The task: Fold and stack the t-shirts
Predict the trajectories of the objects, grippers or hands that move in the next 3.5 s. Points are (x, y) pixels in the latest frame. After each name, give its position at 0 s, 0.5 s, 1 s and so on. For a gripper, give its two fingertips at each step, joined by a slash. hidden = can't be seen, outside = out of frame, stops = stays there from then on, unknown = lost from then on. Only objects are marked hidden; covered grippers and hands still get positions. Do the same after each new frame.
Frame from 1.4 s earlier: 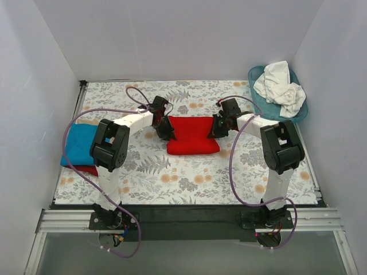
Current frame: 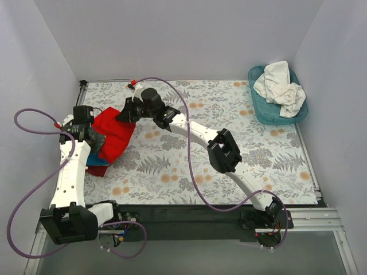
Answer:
red folded t-shirt: (112, 135) (102, 134) (99, 139) (98, 143) (99, 145) (97, 145) (89, 142) (89, 142)
robot's left gripper: (101, 146)/(101, 145) (87, 148)/(86, 147) (80, 152)/(80, 151) (82, 163)/(79, 157) (75, 148)/(70, 135) (117, 126)/(117, 111) (169, 135)/(175, 122) (169, 137)/(176, 125)
robot's right gripper: (116, 117)/(116, 117) (108, 115)/(108, 115) (108, 121)/(108, 121) (103, 123)/(112, 118) (117, 109)/(129, 104) (145, 114)/(160, 111) (198, 127)/(217, 125) (217, 142)/(236, 142)

